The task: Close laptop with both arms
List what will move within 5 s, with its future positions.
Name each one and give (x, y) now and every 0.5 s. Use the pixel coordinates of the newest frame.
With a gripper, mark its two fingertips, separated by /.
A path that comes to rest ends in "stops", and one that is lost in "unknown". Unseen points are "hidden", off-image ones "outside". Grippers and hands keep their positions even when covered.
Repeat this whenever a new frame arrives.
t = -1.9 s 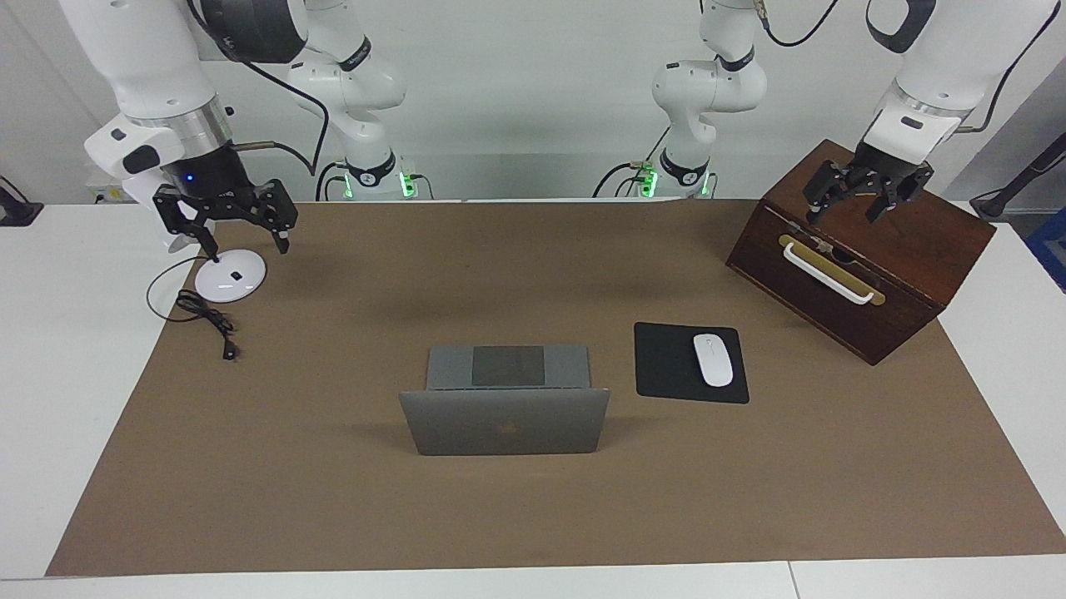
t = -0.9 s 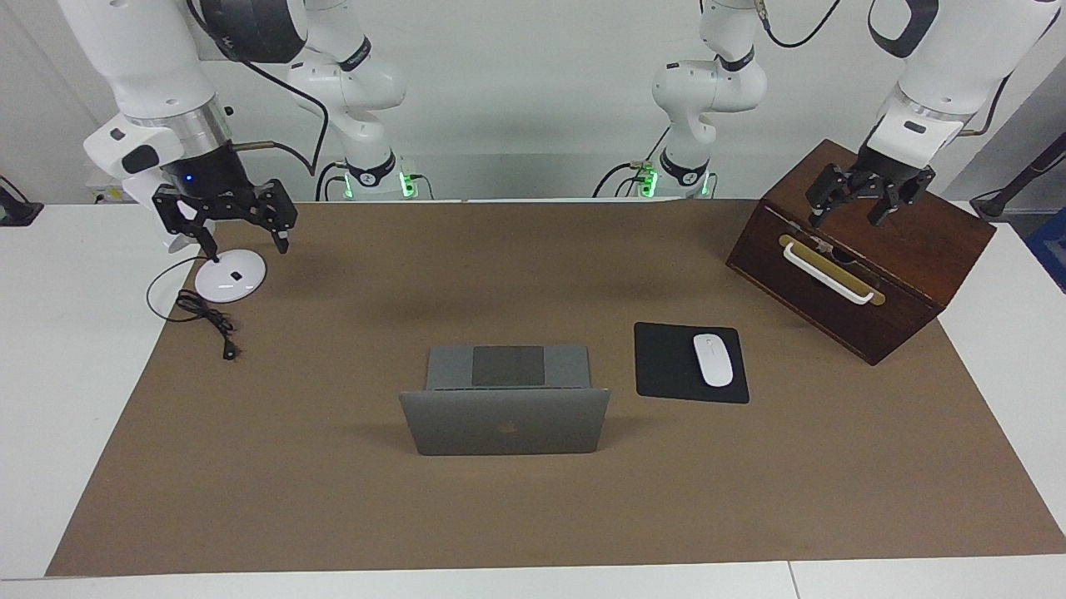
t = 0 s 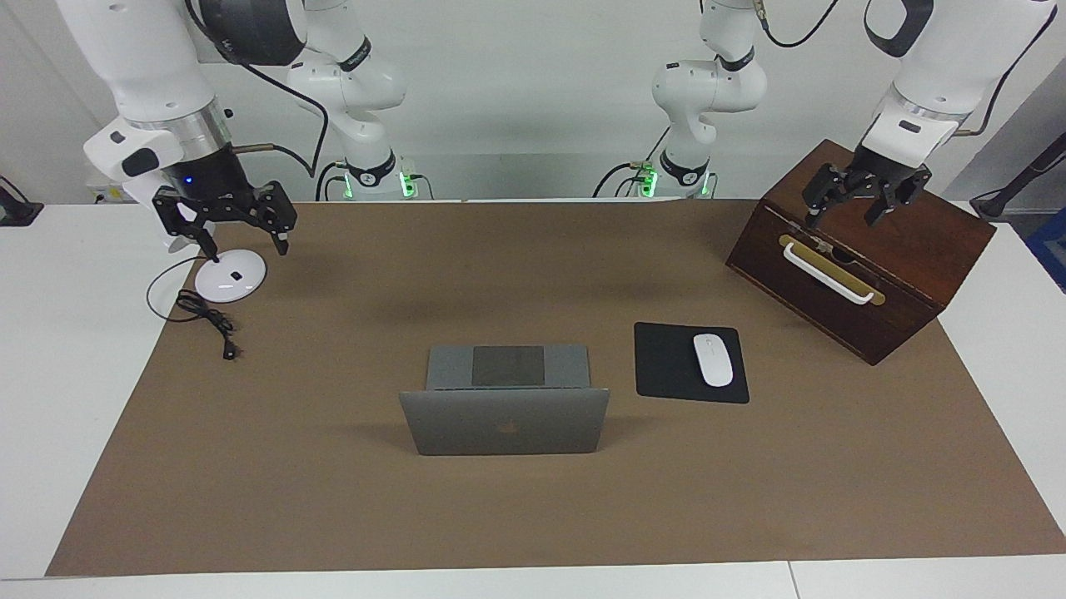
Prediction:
robot's left gripper: (814, 222)/(869, 219) (817, 227)/(850, 226) (833, 243)/(833, 243) (806, 270)/(806, 270) (724, 303)/(724, 303) (654, 328)/(655, 328) (615, 341)/(615, 341) (578, 353)/(579, 353) stops
robot's right gripper: (216, 255)/(282, 252) (216, 255)/(282, 252) (216, 256)/(275, 253) (242, 302)/(248, 302) (291, 368)/(292, 368) (352, 393)/(353, 393) (401, 411)/(402, 411) (446, 413)/(447, 413) (477, 411)/(478, 412) (480, 417)/(481, 417) (478, 428)/(479, 428)

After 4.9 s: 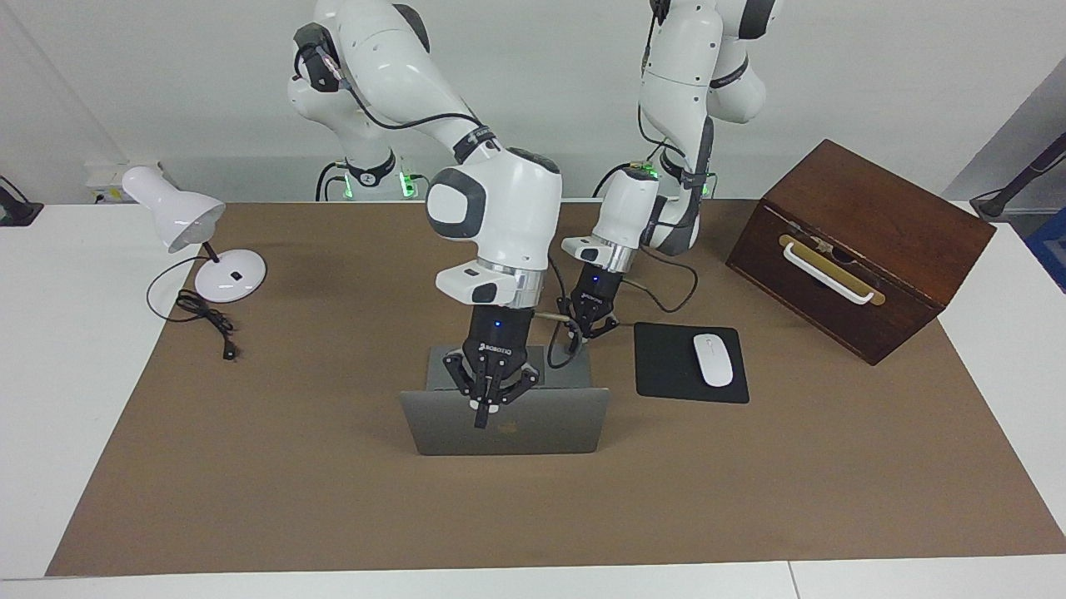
robot's right gripper: (479, 426)/(480, 426) (483, 427)/(483, 427) (489, 409)/(489, 409) (497, 385)/(497, 385) (492, 378)/(493, 378) (492, 387)/(493, 387) (498, 386)/(499, 386) (504, 386)/(504, 387) (505, 387)/(506, 387) (507, 387)/(507, 387) (498, 386)/(498, 386)

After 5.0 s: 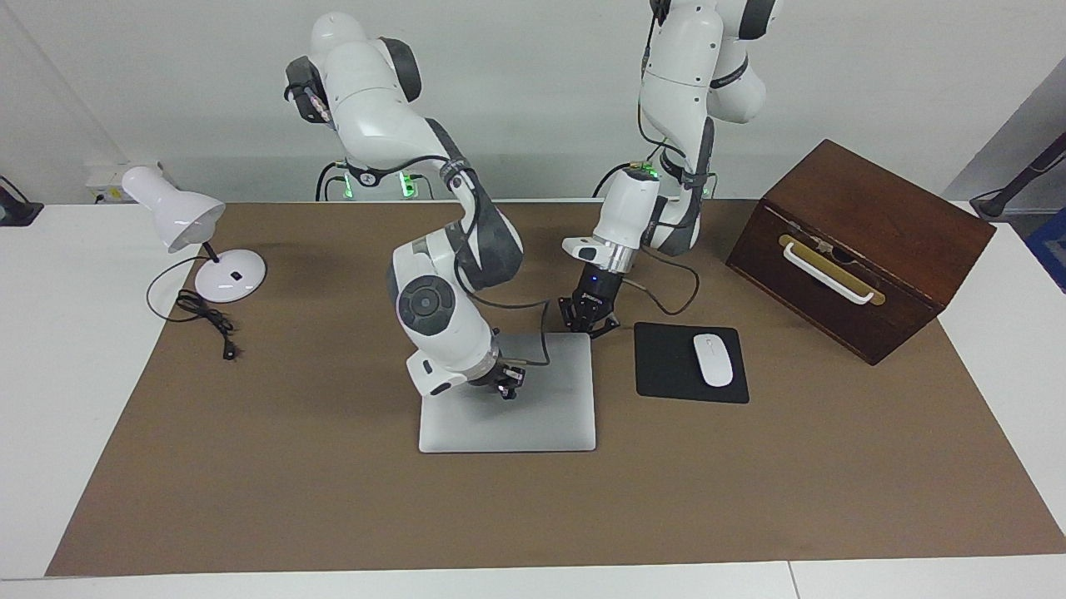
robot's left gripper: (574, 354)/(575, 354) (585, 359)/(586, 359) (609, 349)/(609, 349) (648, 314)/(649, 314) (706, 283)/(726, 288) (765, 267)/(817, 272) (819, 256)/(868, 254) (833, 219)/(888, 218) (804, 233)/(857, 232) stops
robot's right gripper: (499, 387)/(499, 387) (465, 363)/(466, 363) (346, 320)/(366, 319) (213, 269)/(294, 272) (172, 259)/(260, 255) (197, 224)/(268, 223) (207, 213)/(275, 213) (206, 213)/(274, 213) (209, 224)/(276, 224) (214, 246)/(280, 247) (213, 249)/(279, 249)

